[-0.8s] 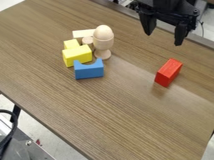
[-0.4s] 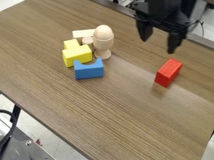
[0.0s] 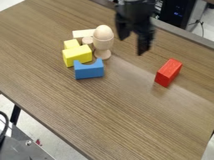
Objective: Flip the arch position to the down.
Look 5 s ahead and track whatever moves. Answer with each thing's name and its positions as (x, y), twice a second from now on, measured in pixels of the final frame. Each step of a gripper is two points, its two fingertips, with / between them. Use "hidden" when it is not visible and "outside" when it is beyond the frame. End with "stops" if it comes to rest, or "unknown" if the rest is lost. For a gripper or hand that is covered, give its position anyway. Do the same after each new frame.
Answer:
blue arch block: (89, 70) (89, 70) (88, 70) (87, 71) (101, 63) (136, 42) (142, 44) (138, 50) (132, 55) (127, 59) (123, 61)
wooden egg in egg cup: (103, 42) (102, 41) (101, 40) (101, 40) (101, 40) (101, 40) (101, 40) (101, 40) (99, 42) (95, 44) (86, 44)
long yellow block: (77, 56) (77, 56) (77, 56) (77, 56) (77, 56) (77, 56) (77, 56) (77, 56) (77, 56) (74, 57) (65, 60)
yellow cube: (72, 47) (72, 47) (72, 47) (72, 47) (72, 47) (72, 47) (72, 47) (72, 47) (72, 47) (71, 47) (67, 47)
small wooden cylinder: (88, 44) (87, 44) (87, 44) (87, 44) (87, 44) (87, 44) (87, 44) (86, 44) (85, 44) (83, 44) (77, 43)
black robot gripper: (122, 40)/(140, 55) (99, 53)/(111, 68) (84, 63)/(93, 79) (85, 69)/(92, 86) (102, 62)/(109, 70) (134, 39)/(147, 44) (138, 43)/(152, 43) (129, 52)/(149, 45) (120, 58)/(146, 44) (116, 60)/(141, 45) (106, 56)/(127, 51)

